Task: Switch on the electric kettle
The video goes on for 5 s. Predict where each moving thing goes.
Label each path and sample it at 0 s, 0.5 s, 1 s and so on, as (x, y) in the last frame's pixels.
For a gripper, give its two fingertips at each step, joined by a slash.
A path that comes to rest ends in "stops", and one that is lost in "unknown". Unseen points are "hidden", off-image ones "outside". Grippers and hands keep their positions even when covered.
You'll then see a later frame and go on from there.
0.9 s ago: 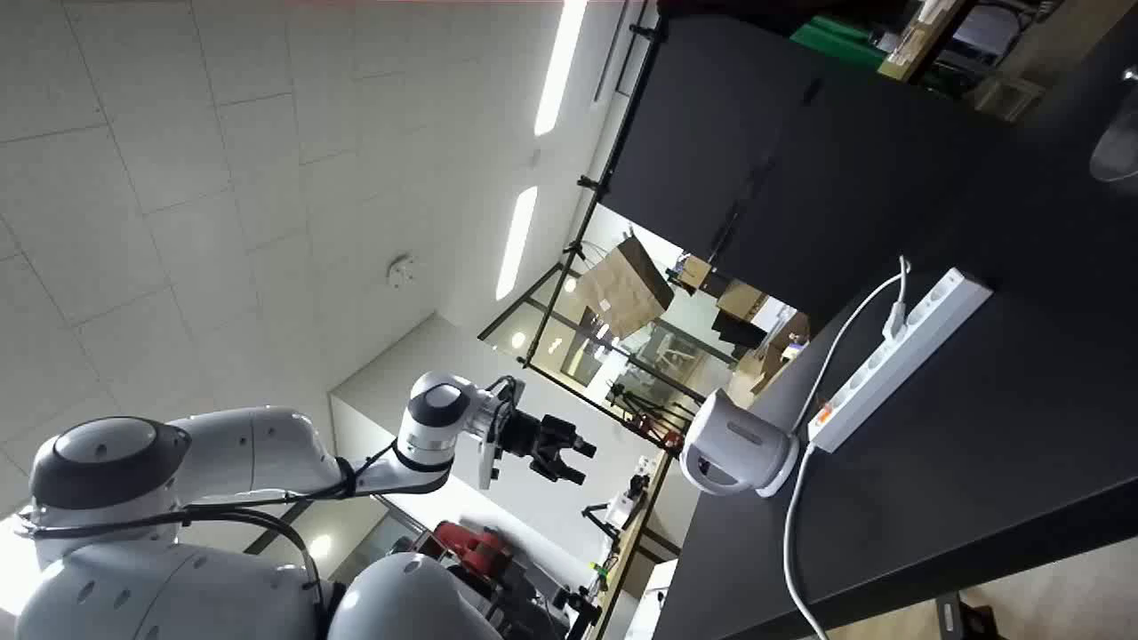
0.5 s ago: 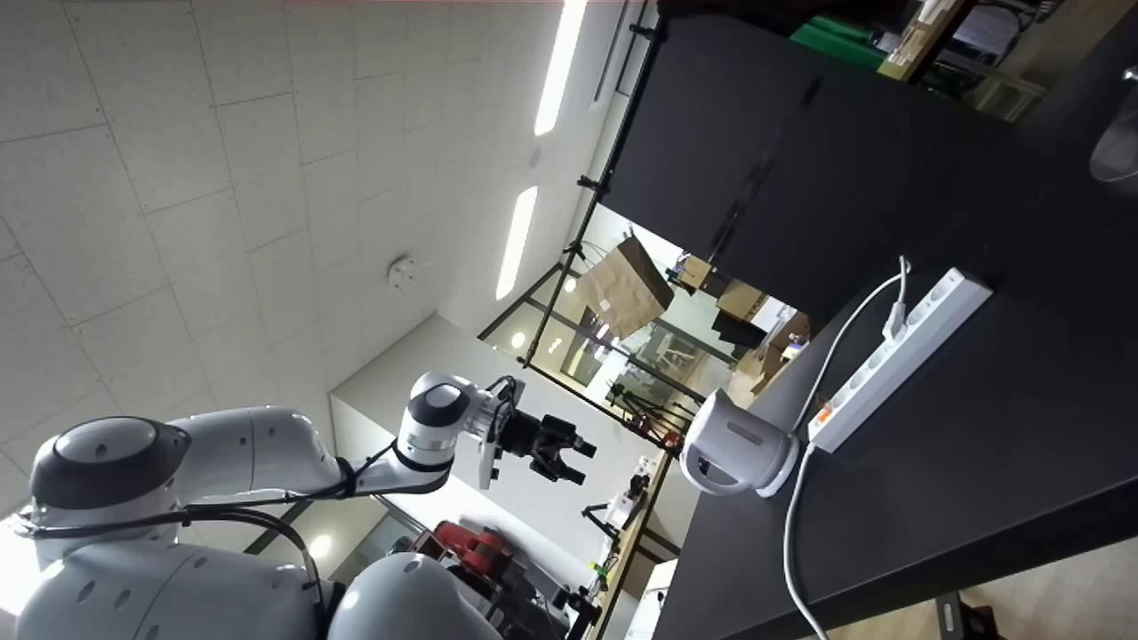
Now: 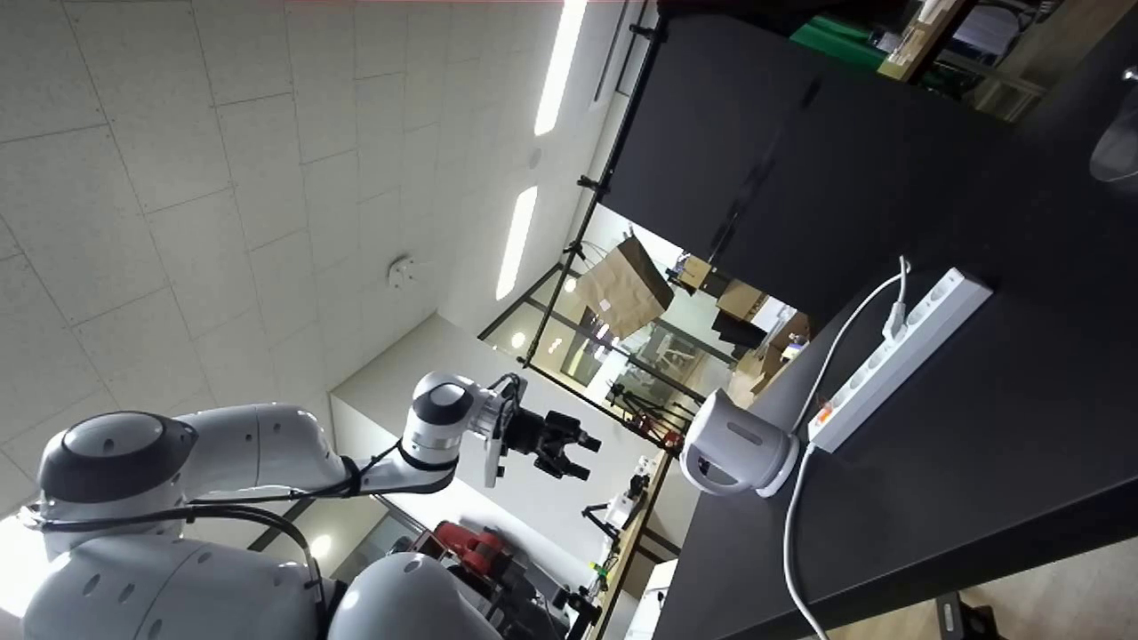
gripper: (598, 448)/(588, 476) (634, 428)/(625, 451) (650, 427)/(646, 433) (658, 441)/(658, 441) (668, 451)/(668, 451) (669, 450)/(669, 450) (675, 455)/(675, 455) (680, 455)/(680, 455) (683, 455)/(683, 455) (683, 453)/(683, 454) (668, 440)/(668, 440)

